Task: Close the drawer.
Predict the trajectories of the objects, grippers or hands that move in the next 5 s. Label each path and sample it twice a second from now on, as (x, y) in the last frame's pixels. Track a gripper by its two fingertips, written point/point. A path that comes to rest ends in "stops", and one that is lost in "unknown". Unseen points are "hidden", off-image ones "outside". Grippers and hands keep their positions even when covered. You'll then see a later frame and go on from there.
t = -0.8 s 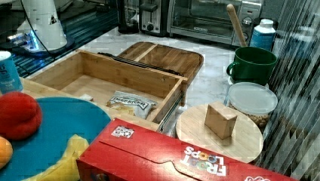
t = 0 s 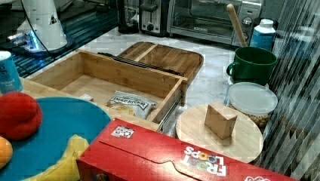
wooden drawer with black handle: (111, 90) (111, 90) (111, 90) (111, 90) (111, 90) (109, 91) (108, 92) (106, 94) (100, 99) (88, 110) (76, 121)
Deep River chip bag: (130, 106) (130, 106) (130, 106) (130, 106) (129, 106) (128, 108) (127, 109) (124, 111) (119, 116) hidden hidden
black robot gripper: outside outside outside outside (160, 49)/(161, 48) (157, 57)/(159, 55) (155, 65)/(157, 63) (153, 72)/(154, 70) (150, 76)/(151, 74) (139, 86)/(140, 84) (128, 96)/(130, 94)

